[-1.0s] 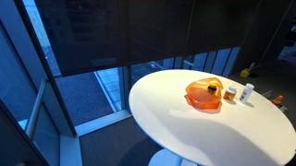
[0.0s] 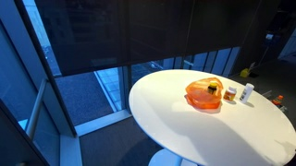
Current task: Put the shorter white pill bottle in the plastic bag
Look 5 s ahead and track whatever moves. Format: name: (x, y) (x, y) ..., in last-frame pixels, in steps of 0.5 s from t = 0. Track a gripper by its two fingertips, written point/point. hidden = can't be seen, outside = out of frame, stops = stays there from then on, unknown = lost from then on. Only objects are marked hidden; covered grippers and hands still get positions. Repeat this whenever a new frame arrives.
gripper: (274, 46)/(266, 47) (264, 52)/(254, 54) (259, 60)/(247, 63) (257, 71)/(245, 74) (256, 74)/(244, 77) (251, 76)/(240, 79) (247, 82)/(235, 85) (243, 86)/(231, 89) (238, 86)/(228, 88) (234, 86)/(228, 88) (233, 84)/(228, 86)

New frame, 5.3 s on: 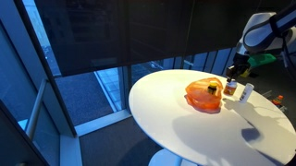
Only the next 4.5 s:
short white pill bottle with orange label: (230, 88) (223, 86) (216, 84) (211, 83) (212, 90) (213, 92) (214, 94) (215, 96) stops
gripper: (234, 80)/(229, 82) (230, 71)/(225, 72) (220, 68)/(216, 70) (214, 74)/(210, 75) (214, 81)/(210, 83) (218, 86)/(214, 88) (219, 90)/(215, 92) (225, 85)/(217, 89) (242, 79)/(233, 83) (257, 70)/(247, 73)

